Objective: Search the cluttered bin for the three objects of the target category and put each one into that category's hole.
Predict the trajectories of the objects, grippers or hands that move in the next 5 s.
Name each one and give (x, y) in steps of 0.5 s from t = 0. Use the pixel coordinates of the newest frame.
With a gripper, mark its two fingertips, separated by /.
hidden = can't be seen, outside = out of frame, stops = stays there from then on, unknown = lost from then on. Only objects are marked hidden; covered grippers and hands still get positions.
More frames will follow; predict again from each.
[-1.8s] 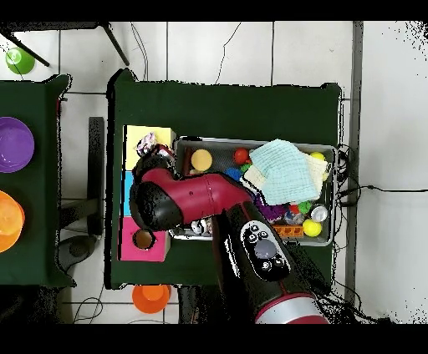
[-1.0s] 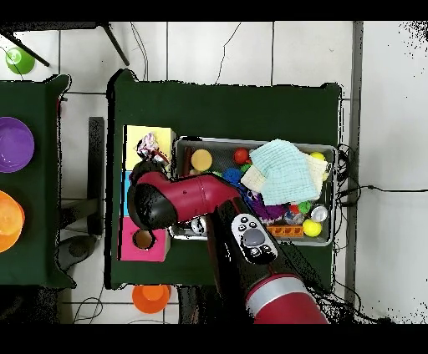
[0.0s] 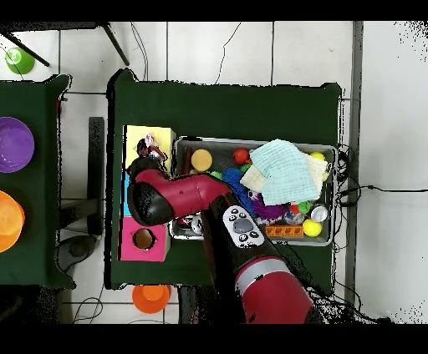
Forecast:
gripper: (144, 147)/(144, 147) (147, 146)/(147, 146) (152, 145)/(152, 145) (152, 148)/(152, 148) (149, 155)/(149, 155) (150, 162)/(150, 162) (146, 160)/(146, 160) (144, 155)/(144, 155) (145, 152)/(145, 152) (144, 147)/(144, 147) (149, 143)/(149, 143)

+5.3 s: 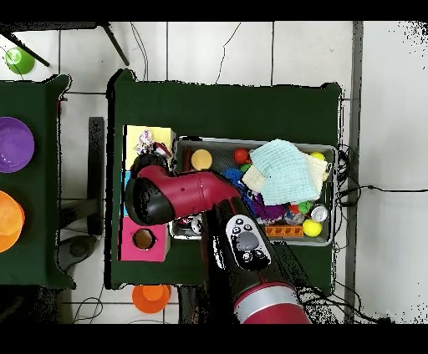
gripper: (152, 145)/(152, 145) (154, 152)/(154, 152) (154, 149)/(154, 149) (155, 145)/(155, 145) (157, 140)/(157, 140) (168, 147)/(168, 147) (202, 154)/(202, 154) (233, 156)/(233, 156) (257, 164)/(257, 164) (274, 164)/(274, 164) (299, 153)/(299, 153)

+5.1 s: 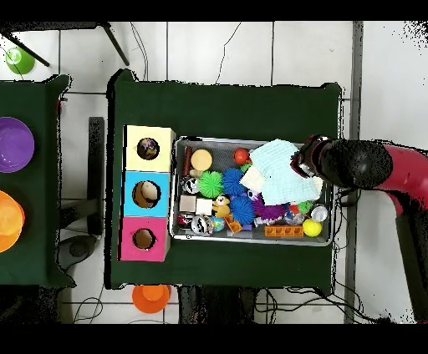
gripper: (300, 152)/(300, 152) (304, 151)/(304, 151) (290, 157)/(298, 145) (289, 157)/(297, 145) (291, 161)/(298, 149) (292, 168)/(298, 156) (294, 176)/(300, 164) (294, 178)/(300, 166) (297, 172)/(297, 172) (296, 172)/(296, 172) (291, 178)/(291, 178)

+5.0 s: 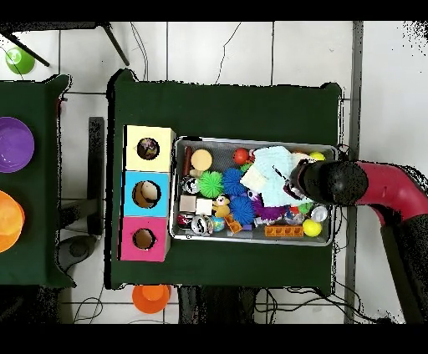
light blue cloth: (281, 178) (273, 183) (258, 185) (246, 183) (232, 175) (224, 167) (222, 164) stops
gripper: (291, 178)/(291, 178) (277, 182)/(277, 182) (262, 185)/(262, 185) (250, 185)/(250, 185) (238, 177)/(238, 177) (234, 169)/(234, 169) (229, 172)/(237, 159) (230, 171)/(237, 158) (240, 168)/(246, 155) (255, 167)/(261, 153) (274, 162)/(280, 149)

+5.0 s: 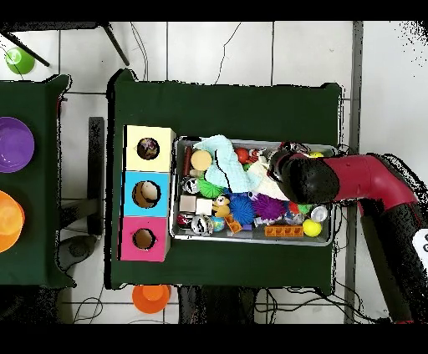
cream cloth: (288, 176) (288, 176) (287, 176) (287, 177) (286, 178) (287, 178) (287, 178) (287, 180) (287, 185) (272, 189) (255, 190)
gripper: (278, 161)/(284, 148) (287, 157)/(294, 145) (285, 162)/(291, 150) (279, 173)/(284, 161) (279, 176)/(284, 164) (284, 173)/(286, 169) (284, 171)/(284, 171) (290, 175)/(290, 175) (297, 180)/(297, 180) (283, 182)/(283, 182) (263, 185)/(263, 185)

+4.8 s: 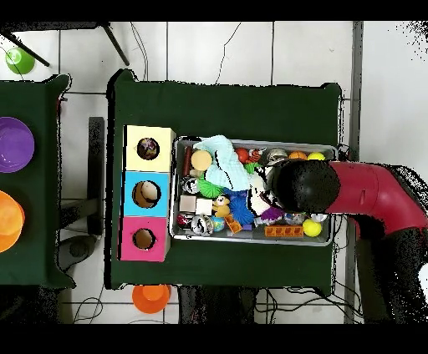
cream cloth: (263, 190) (247, 189) (243, 187) (242, 187) (243, 190) stops
gripper: (274, 184)/(274, 184) (257, 182)/(257, 182) (254, 179)/(254, 179) (243, 185)/(252, 172) (236, 186)/(245, 173) (246, 172)/(254, 159) (264, 165)/(272, 153) (280, 157)/(287, 145) (292, 154)/(300, 143) (301, 150)/(309, 138) (301, 147)/(309, 136)

